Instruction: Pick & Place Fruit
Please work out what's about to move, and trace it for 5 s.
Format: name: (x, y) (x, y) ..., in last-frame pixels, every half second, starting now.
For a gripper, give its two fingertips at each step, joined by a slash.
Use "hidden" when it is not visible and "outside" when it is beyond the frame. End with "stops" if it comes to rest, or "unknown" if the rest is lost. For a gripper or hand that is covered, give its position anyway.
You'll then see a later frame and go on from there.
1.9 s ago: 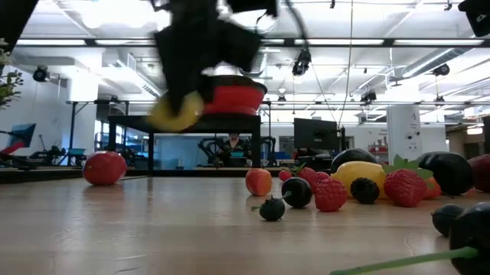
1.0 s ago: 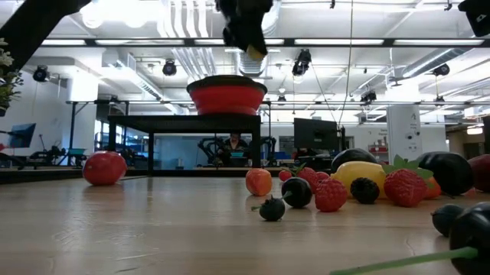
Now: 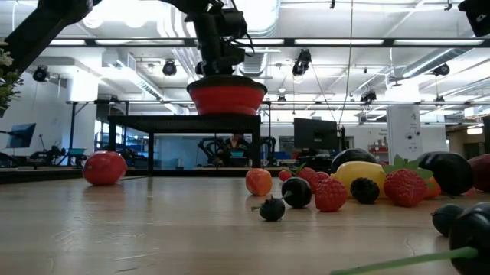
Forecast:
robot's left gripper: (217, 91)/(224, 91) (215, 90)/(222, 90) (234, 50)/(242, 41) (231, 4)/outside (181, 6)/outside (154, 24)/(146, 9) (141, 37)/(131, 25) (140, 51)/(129, 37) (130, 54)/(105, 34) (121, 54)/(96, 36) (120, 76)/(94, 60)
robot's right gripper: (461, 8)/(461, 8) (461, 7)/(461, 8) (461, 7)/(461, 8) (461, 7)/(461, 8) (461, 8)/(461, 8) (461, 7)/(461, 7) outside outside (357, 15)/(357, 15) (350, 35)/(350, 35) (359, 64)/(359, 64)

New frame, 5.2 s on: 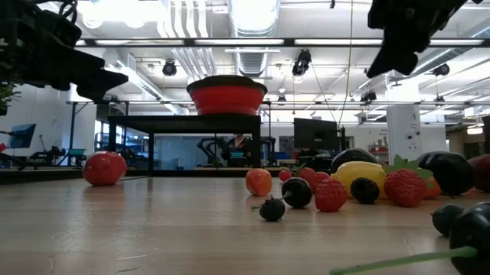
small dark berry: hidden hidden hidden hidden hidden hidden hidden hidden (368, 128) (359, 111) (339, 79)
robot's left gripper: (120, 78)/(95, 62) (120, 79)/(95, 64) (121, 76)/(95, 60) (121, 76)/(95, 60) (121, 76)/(95, 60) (121, 76)/(95, 60) (121, 76)/(95, 60) (121, 76)/(95, 60) (121, 76)/(95, 60) (121, 76)/(95, 60) (124, 41)/(103, 12)
robot's right gripper: (368, 78)/(368, 78) (387, 92)/(388, 94) (409, 112)/(412, 115) (413, 148)/(418, 151) (409, 161)/(414, 162) (414, 176)/(418, 177) (414, 181)/(416, 181) (415, 181)/(415, 181) (390, 151)/(390, 151) (365, 110)/(365, 110) (346, 84)/(346, 84)

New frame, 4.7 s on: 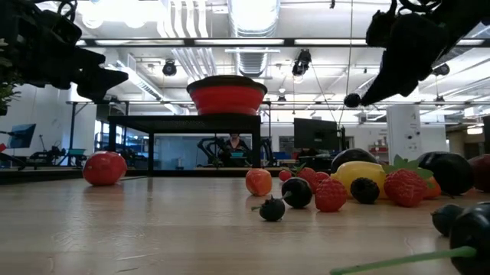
small dark berry: (352, 100) (330, 66) (305, 63) (280, 60) (254, 66) (250, 69) hidden hidden hidden hidden hidden
robot's left gripper: (121, 75)/(96, 56) (114, 7)/outside (127, 23)/outside (149, 4)/outside (149, 11)/outside (134, 25)/outside (134, 28)/(122, 0) stops
robot's right gripper: (361, 103)/(361, 103) (337, 70)/(337, 70) (322, 55)/(322, 55) (286, 62)/(286, 62) (261, 69)/(261, 69) (255, 71)/(255, 71) (255, 76)/(257, 77) (267, 50)/(270, 54) (294, 58)/(293, 62) (290, 106)/(291, 109) (277, 138)/(281, 139)

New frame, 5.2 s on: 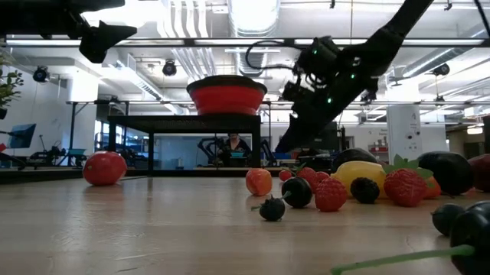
robot's right gripper: (275, 152)/(280, 152) (277, 179)/(282, 177) (279, 180)/(282, 179) (280, 179)/(282, 178) (279, 125)/(280, 126) (266, 43)/(269, 46) (250, 70)/(253, 71) (254, 65)/(259, 68) (266, 33)/(267, 40) (287, 50)/(284, 57) (304, 87)/(298, 91)

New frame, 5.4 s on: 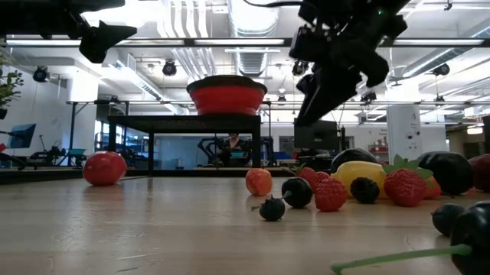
small red raspberry: (322, 180) (322, 180) (322, 180) (329, 180) (323, 171) (295, 131) (264, 80) (254, 65) (256, 72) (257, 78) hidden
robot's right gripper: (302, 126)/(297, 127) (302, 169)/(296, 166) (305, 183)/(300, 180) (309, 184)/(308, 184) (303, 172)/(303, 172) (278, 128)/(278, 128) (246, 69)/(246, 69) (240, 47)/(240, 47) (249, 70)/(249, 70) (248, 72)/(248, 72) (244, 63)/(246, 65)

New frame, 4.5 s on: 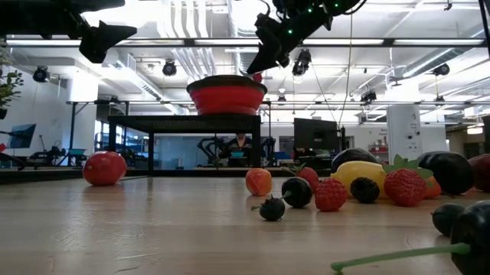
red raspberry with green stem: (307, 180) (307, 180) (307, 180) (307, 180) (307, 180) (307, 180) (307, 180) (307, 180) (291, 146) (274, 111) (258, 76)
robot's right gripper: (248, 72)/(248, 72) (244, 63)/(246, 65) (240, 37)/(239, 42) (252, 55)/(249, 60) (276, 116)/(274, 117) (284, 143)/(281, 143) (286, 157)/(284, 156) (277, 167)/(275, 165) (281, 177)/(281, 177) (268, 145)/(268, 145) (240, 65)/(240, 65)

